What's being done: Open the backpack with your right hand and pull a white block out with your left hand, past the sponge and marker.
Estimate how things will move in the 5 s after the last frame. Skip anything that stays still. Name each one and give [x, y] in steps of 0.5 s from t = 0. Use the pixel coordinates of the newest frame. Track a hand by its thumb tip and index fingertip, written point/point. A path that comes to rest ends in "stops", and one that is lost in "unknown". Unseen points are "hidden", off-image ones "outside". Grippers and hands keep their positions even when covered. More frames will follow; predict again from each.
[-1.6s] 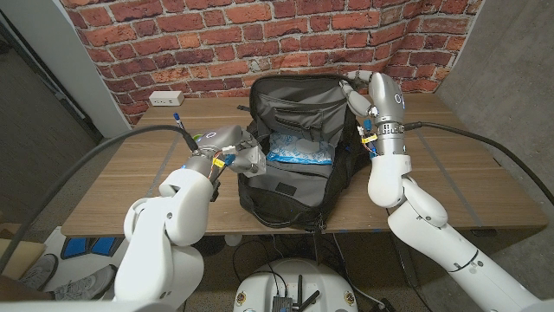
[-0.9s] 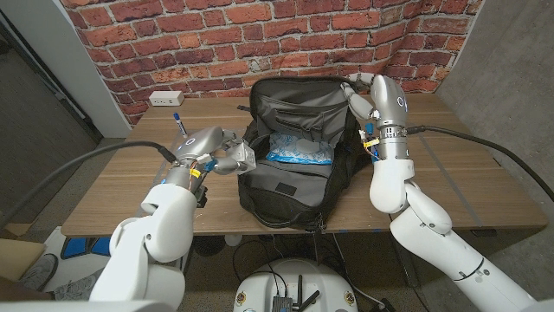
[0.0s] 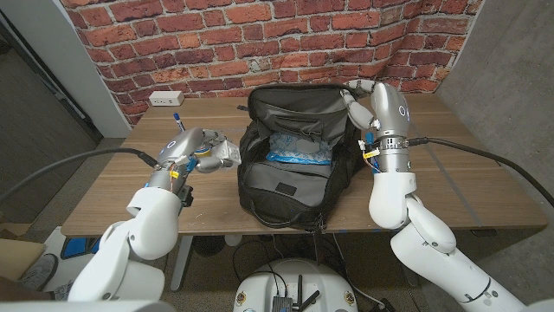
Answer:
white block: [228, 154] [225, 150] [223, 148] [223, 148] [223, 149] [219, 152] [212, 155] [205, 159] [201, 162] [197, 166] [196, 166]
left robot hand: [232, 163]/[226, 138] [225, 159]/[223, 135] [221, 157]/[221, 134] [223, 156]/[220, 134] [224, 156]/[220, 135] [221, 159]/[218, 138] [215, 162]/[212, 141] [208, 166]/[207, 145] [203, 167]/[203, 148] [198, 168]/[198, 151] [198, 168]/[197, 150]
right robot hand: [342, 90]/[345, 83] [338, 100]/[341, 92] [335, 109]/[337, 102] [335, 118]/[335, 111] [335, 127]/[334, 121] [334, 137]/[333, 131] [334, 145]/[333, 138] [334, 153]/[332, 147] [332, 162]/[329, 154] [330, 171]/[327, 161] [327, 180]/[324, 164]

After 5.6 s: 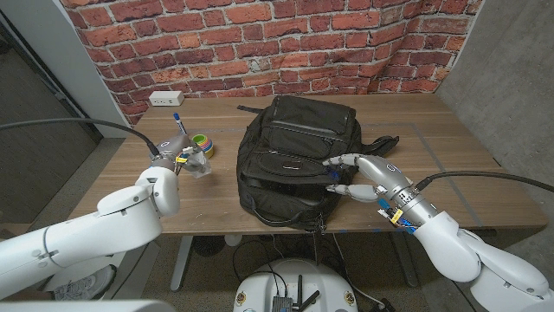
white block: [198, 166] [200, 167] [200, 168] [199, 169] [198, 171] [198, 174] [201, 175] [204, 176] [206, 177] stops
left robot hand: [201, 167]/[198, 150] [203, 167]/[200, 151] [203, 168]/[201, 152] [201, 171]/[200, 154] [200, 173]/[199, 155] [201, 177]/[197, 157] [204, 178]/[199, 158] [207, 178]/[202, 159] [210, 177]/[205, 162] [215, 178]/[206, 158] [219, 174]/[207, 152]

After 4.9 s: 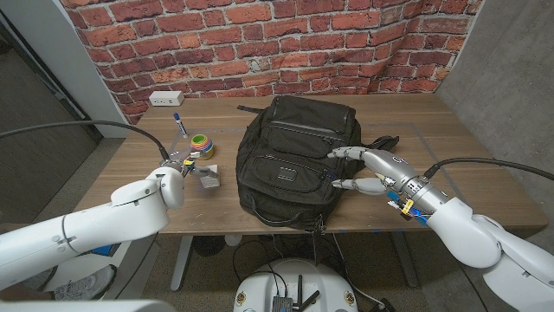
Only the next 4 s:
left robot hand: [217, 175]/[205, 153] [227, 168]/[212, 148] [234, 162]/[222, 142] [237, 155]/[223, 137] [237, 154]/[224, 136] [236, 149]/[224, 134] [234, 140]/[222, 128] [233, 133]/[221, 124] [232, 129]/[221, 121]
right robot hand: [332, 184]/[328, 155] [333, 181]/[329, 153] [337, 174]/[336, 148] [342, 167]/[344, 142] [348, 160]/[352, 137] [355, 151]/[362, 130] [364, 140]/[371, 122] [371, 130]/[377, 117] [377, 122]/[381, 113]

